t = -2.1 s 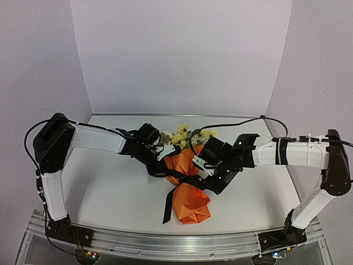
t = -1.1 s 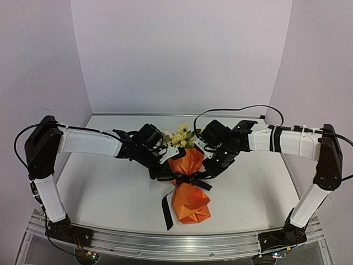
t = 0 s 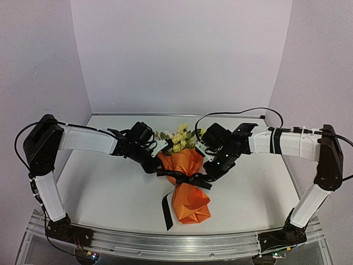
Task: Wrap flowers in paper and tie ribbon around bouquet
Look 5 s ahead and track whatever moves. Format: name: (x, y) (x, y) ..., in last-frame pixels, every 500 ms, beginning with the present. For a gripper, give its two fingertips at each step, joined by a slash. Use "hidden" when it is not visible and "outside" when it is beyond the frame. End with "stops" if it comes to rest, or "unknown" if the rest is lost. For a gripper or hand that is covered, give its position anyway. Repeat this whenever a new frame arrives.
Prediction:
left gripper: (162, 168)/(159, 171) (162, 167)/(159, 170) (165, 170)/(163, 173) (169, 173)/(167, 175) (170, 172)/(168, 174) (166, 171)/(164, 174) (162, 172)/(160, 174) (160, 167)/(158, 170) (160, 165)/(158, 168) (161, 165)/(159, 168) (164, 165)/(162, 168)
right gripper: (202, 176)/(204, 179) (202, 176)/(204, 179) (202, 176)/(204, 179) (203, 176)/(205, 179) (204, 177)/(206, 180) (206, 178)/(208, 181) (210, 180)/(212, 183) (214, 182)/(216, 185) (214, 180)/(216, 182) (207, 168)/(211, 168) (205, 168)/(216, 167)

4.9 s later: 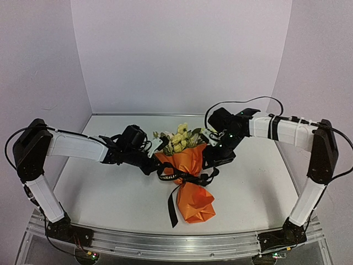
black ribbon with gold lettering: (181, 182) (182, 184) (182, 184) (182, 184) (182, 183) (184, 182) (185, 180) (186, 177) (187, 174) stops
right gripper: (203, 168)/(214, 167) (215, 169)/(226, 170) (213, 190)/(217, 196) (209, 190)/(212, 193) (211, 184)/(214, 188) (220, 183)/(221, 186) (213, 173)/(215, 176) (196, 155)/(199, 157) (192, 150)/(196, 152) (197, 157)/(202, 160) (211, 172)/(213, 175)

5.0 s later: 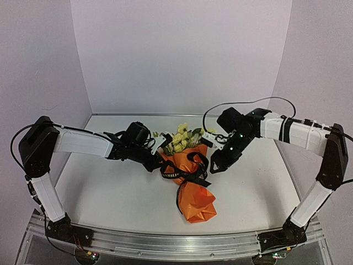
black ribbon with gold lettering: (188, 174) (188, 174) (188, 174) (188, 174) (188, 174) (188, 174) (191, 176) (189, 176) (181, 173) (179, 172) (179, 172)
left gripper: (166, 162)/(164, 165) (166, 161)/(164, 164) (166, 161)/(164, 164) (166, 161)/(164, 164) (167, 160)/(165, 163) (168, 160)/(165, 162) (168, 159)/(164, 163) (163, 164)/(156, 171) (159, 166)/(152, 176) (164, 167)/(158, 178) (167, 171)/(162, 177)
right gripper: (211, 171)/(213, 173) (202, 177)/(206, 181) (197, 176)/(203, 180) (200, 178)/(206, 182) (203, 179)/(208, 183) (206, 179)/(211, 184) (211, 180)/(215, 185) (204, 184)/(208, 190) (191, 184)/(195, 190) (186, 181)/(191, 187) (187, 181)/(193, 188)

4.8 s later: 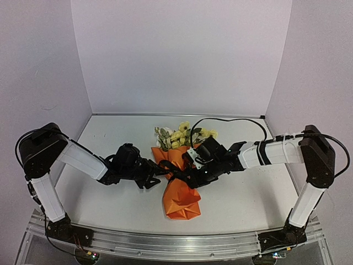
black ribbon with gold lettering: (179, 172) (179, 172) (179, 175) (180, 177) (181, 177) (181, 177) (181, 177) (183, 177) (185, 178) stops
left gripper: (168, 172)/(161, 181) (165, 170)/(163, 173) (160, 168)/(159, 170) (159, 166)/(158, 169) (159, 166)/(158, 168) (159, 166)/(158, 168) (159, 166)/(158, 169) (160, 167)/(159, 170) (162, 169)/(161, 172) stops
right gripper: (186, 181)/(191, 187) (188, 181)/(194, 188) (195, 182)/(201, 190) (200, 183)/(206, 190) (201, 185)/(207, 193) (202, 185)/(207, 192) (206, 182)/(210, 188) (217, 185)/(219, 188) (217, 186)/(220, 189) (203, 174)/(206, 179) (189, 164)/(194, 170)

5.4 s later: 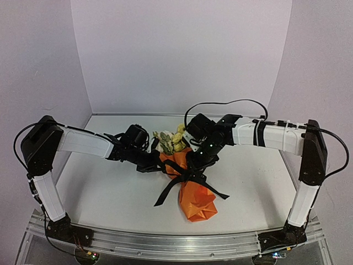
left gripper: (163, 167)/(162, 169) (163, 168)/(162, 171) (161, 173)/(161, 176) (161, 173)/(161, 176) (161, 173)/(161, 176) (162, 172)/(162, 175) (162, 172)/(162, 175) (159, 173)/(159, 175) (155, 172)/(155, 175) (148, 171)/(148, 173) (141, 169)/(141, 171)
right gripper: (188, 165)/(194, 171) (191, 166)/(194, 169) (203, 171)/(206, 174) (195, 166)/(199, 169) (186, 162)/(191, 165) (205, 163)/(209, 165) (201, 167)/(208, 170) (206, 172)/(210, 175) (211, 175)/(214, 179) (217, 176)/(219, 180) (223, 179)/(225, 183)

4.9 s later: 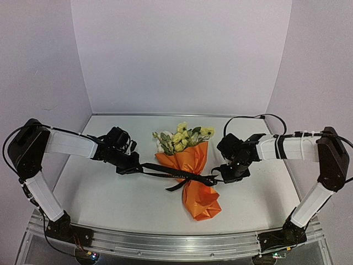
black ribbon with gold lettering: (184, 176) (182, 176) (179, 175) (175, 176) (178, 177) (178, 177) stops
left gripper: (142, 169)/(142, 172) (138, 167)/(138, 170) (136, 163)/(135, 165) (137, 151)/(133, 155) (152, 155)/(142, 158) (172, 164)/(163, 167) (179, 169)/(169, 172) (186, 174)/(176, 177) (188, 178)/(181, 181) stops
right gripper: (222, 179)/(224, 182) (224, 181)/(226, 185) (220, 185)/(223, 189) (204, 181)/(210, 186) (199, 173)/(206, 178) (195, 176)/(201, 181) (192, 174)/(199, 179) (190, 171)/(196, 176) (188, 170)/(194, 175) (188, 172)/(193, 177) (188, 174)/(193, 178)

